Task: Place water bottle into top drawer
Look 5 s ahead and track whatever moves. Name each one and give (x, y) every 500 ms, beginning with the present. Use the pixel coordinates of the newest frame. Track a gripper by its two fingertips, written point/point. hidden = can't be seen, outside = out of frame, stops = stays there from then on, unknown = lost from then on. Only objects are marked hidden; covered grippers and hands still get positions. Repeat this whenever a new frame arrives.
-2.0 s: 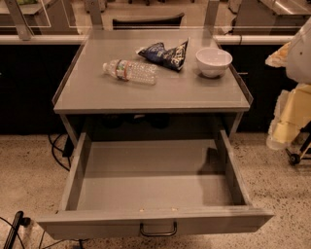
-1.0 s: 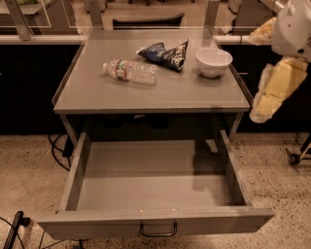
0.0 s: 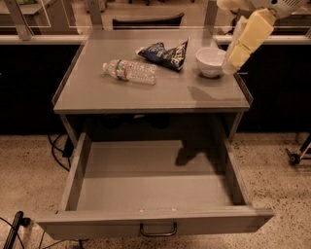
robot gripper: (227, 71)/(218, 4) (218, 73)/(214, 7) (193, 76)/(205, 16) (167, 76)/(193, 28) (151, 66)/(180, 22) (145, 69)/(173, 30) (140, 72)/(166, 37) (135, 79)/(160, 45) (131, 86)/(155, 53) (132, 89)/(154, 57) (134, 88)/(152, 60)

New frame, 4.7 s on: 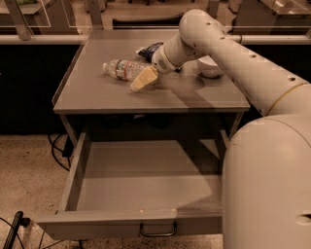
clear plastic water bottle: (131, 71) (131, 71) (130, 70) (130, 70) (139, 67) (155, 70) (164, 77) (169, 89) (174, 108) (179, 133) (177, 144)
robot gripper: (133, 89)/(154, 58) (134, 87)/(152, 61) (135, 85)/(150, 64) (136, 83)/(148, 66) (146, 80)/(158, 62) (163, 86)/(177, 66) (172, 94)/(186, 73) (178, 107)/(192, 85) (184, 128)/(198, 104) (188, 153)/(202, 129) (185, 161)/(198, 140)

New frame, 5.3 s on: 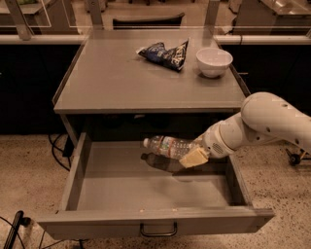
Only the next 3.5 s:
clear plastic water bottle: (174, 148) (169, 150) (165, 154) (162, 158) (159, 162) stops
robot gripper: (182, 164)/(194, 143) (176, 166)/(189, 146) (172, 169)/(185, 149) (169, 172)/(182, 153) (166, 176)/(178, 157) (167, 175)/(179, 157) (167, 175)/(179, 156) (165, 177)/(181, 153)

